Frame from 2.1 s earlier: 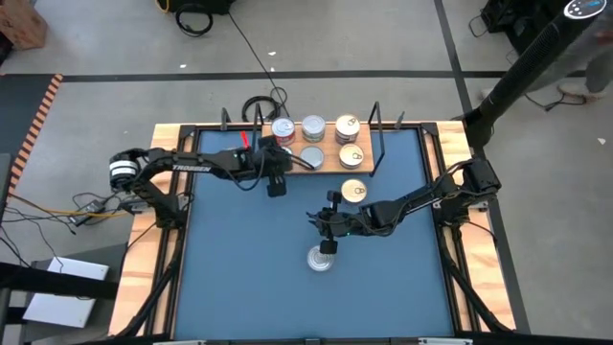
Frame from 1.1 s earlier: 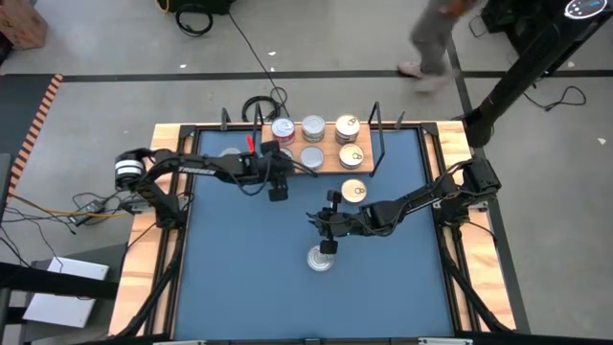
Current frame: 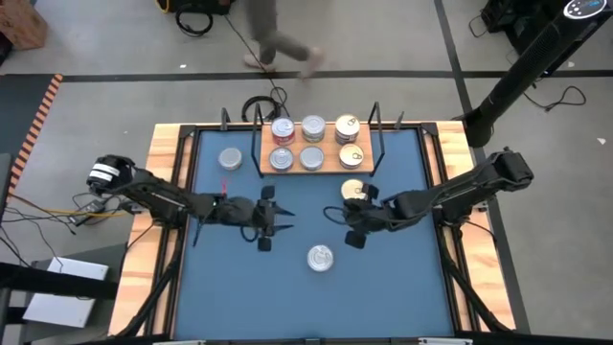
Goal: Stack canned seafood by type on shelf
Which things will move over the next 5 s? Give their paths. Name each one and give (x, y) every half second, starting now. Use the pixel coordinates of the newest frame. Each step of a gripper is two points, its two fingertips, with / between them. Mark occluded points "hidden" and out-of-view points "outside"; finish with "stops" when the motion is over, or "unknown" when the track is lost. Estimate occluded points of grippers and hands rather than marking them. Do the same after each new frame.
gold-lidded can with blue label: (353, 191) (353, 191) (353, 191) hidden (335, 211) (328, 231) (325, 228) (324, 223) stops
robot's right gripper: (344, 216)/(346, 211) (341, 202)/(346, 194) (342, 196)/(345, 191) (341, 201)/(341, 201) (337, 216)/(337, 216) (329, 230)/(329, 230) (324, 226)/(324, 226) (325, 217)/(325, 217) (323, 207)/(324, 202) (323, 223)/(326, 206) (324, 226)/(329, 205)

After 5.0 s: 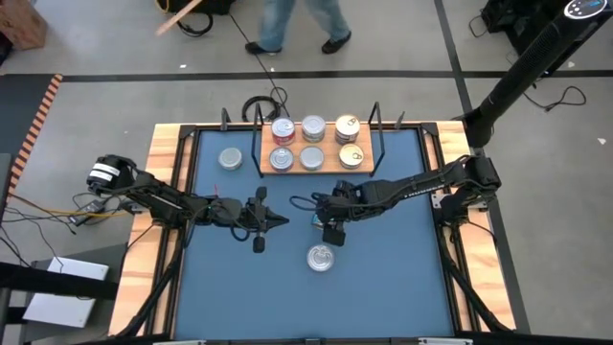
gold-lidded can with blue label: (324, 219) (324, 219) (324, 219) (326, 219) (334, 194) (345, 165) (350, 154) stops
robot's right gripper: (324, 226)/(329, 205) (323, 227)/(328, 205) (324, 230)/(328, 209) (325, 230)/(329, 211) (327, 226)/(329, 214) (342, 181)/(345, 169) (352, 160)/(352, 149) (352, 160)/(354, 146) (352, 162)/(354, 146) stops

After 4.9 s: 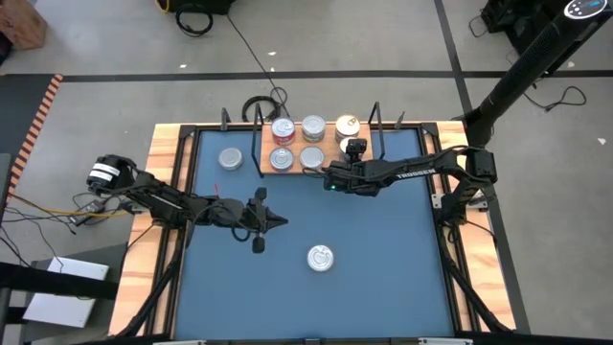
robot's left gripper: (288, 222)/(288, 223) (288, 222)/(288, 223) (288, 221)/(288, 222) (288, 219)/(288, 220) (288, 219)/(288, 220) (288, 218)/(288, 219) (288, 218)/(288, 219) (292, 212)/(292, 213) (295, 204)/(295, 204) (276, 189)/(276, 189) (250, 187)/(250, 188)
robot's right gripper: (349, 163)/(351, 146) (346, 164)/(349, 145) (346, 168)/(349, 151) (342, 187)/(343, 185) (344, 166)/(344, 166) (346, 150)/(346, 150) (343, 150)/(343, 150) (341, 150)/(341, 150) (330, 150)/(330, 150) (328, 163)/(328, 162) (329, 175)/(330, 175)

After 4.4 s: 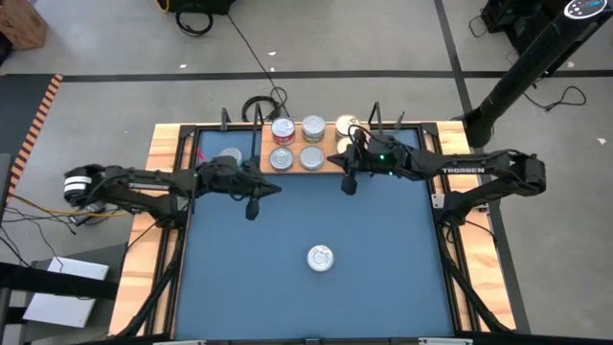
robot's left gripper: (282, 190)/(282, 190) (252, 188)/(252, 188) (242, 178)/(244, 181) (234, 167)/(237, 173) (231, 165)/(234, 171) (233, 172)/(233, 172) (238, 181)/(238, 182) (237, 171)/(239, 176) (234, 159)/(241, 171) stops
robot's right gripper: (327, 159)/(327, 159) (329, 172)/(329, 172) (329, 181)/(329, 181) (326, 190)/(326, 190) (326, 191)/(326, 191) (326, 191)/(326, 191) (325, 193)/(325, 193) (325, 196)/(325, 196) (326, 206)/(326, 206) stops

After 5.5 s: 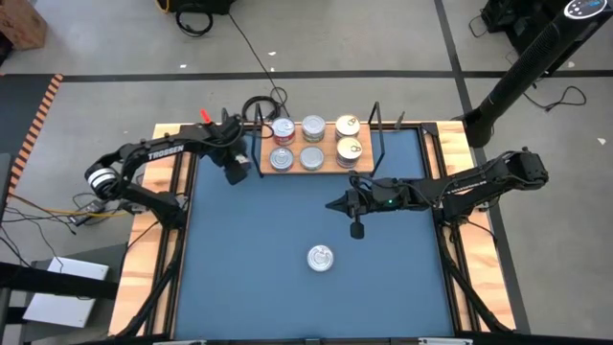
plain silver can: (239, 161) (231, 171) (245, 190) (266, 199) (278, 198) (279, 194) (279, 186) (284, 179) (297, 177) (308, 180) (308, 178)
robot's left gripper: (233, 163)/(237, 169) (223, 172)/(228, 177) (230, 185)/(235, 190) (267, 206)/(269, 211) (271, 198)/(272, 202) (271, 196)/(273, 200) (271, 190)/(273, 193) (274, 181)/(275, 183) (292, 180)/(293, 182) (301, 182)/(301, 183) (301, 179)/(301, 179)
robot's right gripper: (326, 207)/(326, 207) (326, 207)/(325, 206) (323, 200)/(322, 200) (322, 200)/(322, 200) (323, 203)/(323, 202) (319, 204)/(319, 204) (314, 216)/(314, 214) (323, 216)/(324, 208) (338, 213)/(340, 205) (326, 203)/(325, 198) (319, 196)/(317, 191)

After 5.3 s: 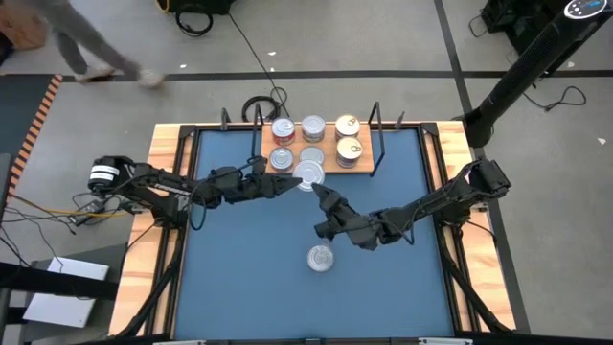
plain silver can: (308, 175) (308, 173) (309, 169) (311, 165) (312, 161) (311, 160) stops
robot's left gripper: (302, 179)/(301, 179) (302, 179)/(301, 179) (303, 180)/(301, 184) (299, 170)/(300, 182) (287, 162)/(293, 178) (283, 169)/(290, 186) (282, 170)/(290, 187) (283, 173)/(290, 191) stops
robot's right gripper: (317, 188)/(313, 184) (313, 184)/(310, 181) (311, 184)/(309, 182) (314, 176)/(313, 173) (314, 173)/(314, 167) (315, 168)/(313, 161) (314, 167)/(312, 159) (314, 166)/(313, 153) (317, 167)/(317, 154) stops

